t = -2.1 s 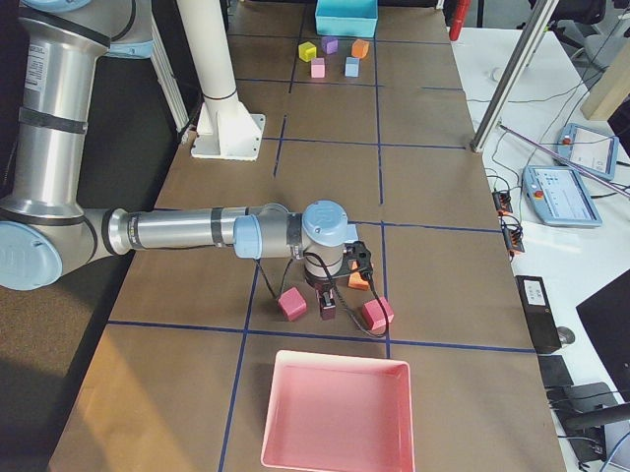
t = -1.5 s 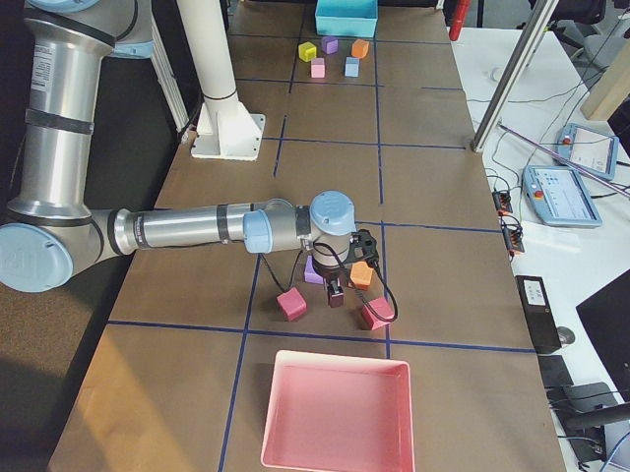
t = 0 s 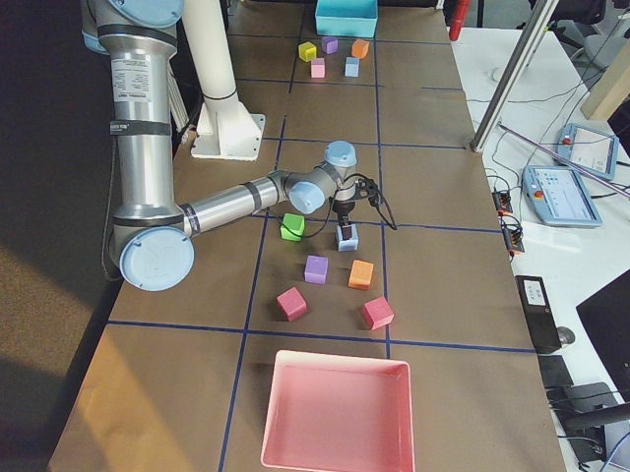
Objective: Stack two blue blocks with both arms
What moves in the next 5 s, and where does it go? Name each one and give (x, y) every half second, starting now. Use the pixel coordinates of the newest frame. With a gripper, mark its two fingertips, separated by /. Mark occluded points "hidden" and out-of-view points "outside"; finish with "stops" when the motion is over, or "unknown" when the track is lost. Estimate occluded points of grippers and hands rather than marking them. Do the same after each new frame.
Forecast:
light blue block: (348, 237) (351, 227) (354, 217) (357, 207) (354, 184) (351, 160) (348, 139) stops
robot's left gripper: outside outside outside outside outside outside outside outside outside outside/(352, 3) (357, 16)/(353, 23)
robot's right gripper: (341, 218)/(346, 240) (342, 226)/(348, 247) (343, 234)/(347, 248) (351, 207)/(355, 220) (354, 145)/(354, 156) (349, 133)/(347, 141) (350, 129)/(348, 140) (362, 115)/(360, 130) (378, 140)/(382, 157) (368, 209)/(380, 234) (317, 288)/(330, 321)

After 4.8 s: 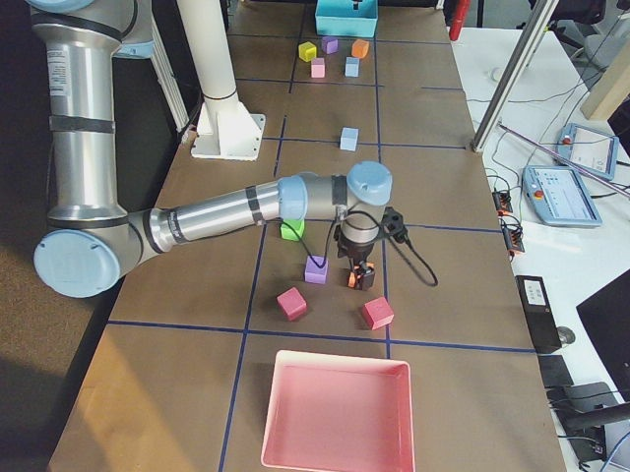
light blue block: (351, 67) (351, 67) (351, 67) (353, 67) (358, 69) (364, 71) (363, 87) (357, 109) (354, 122) stops
robot's left gripper: (358, 6)/(354, 13) (356, 28)/(352, 35) (354, 51)/(353, 60) (350, 63)/(350, 72) (349, 68)/(348, 77) (357, 73)/(356, 79) (360, 91)/(358, 97) (355, 117)/(353, 125) (351, 124)/(348, 132) (350, 122)/(347, 133) (351, 105)/(347, 119)
robot's right gripper: (344, 256)/(359, 285) (303, 299)/(314, 333) (300, 301)/(310, 336) stops

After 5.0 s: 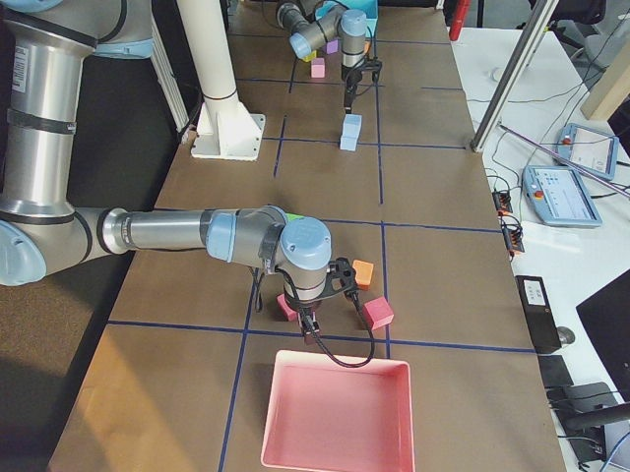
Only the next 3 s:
robot's left gripper: (352, 102)/(348, 115) (373, 63)/(367, 74) (381, 18)/(375, 27) (357, 0)/(352, 8) outside/(342, 7) stops
robot's right gripper: (298, 302)/(308, 337) (298, 303)/(307, 338) (299, 304)/(306, 340) (306, 298)/(310, 333) (310, 294)/(315, 329) stops

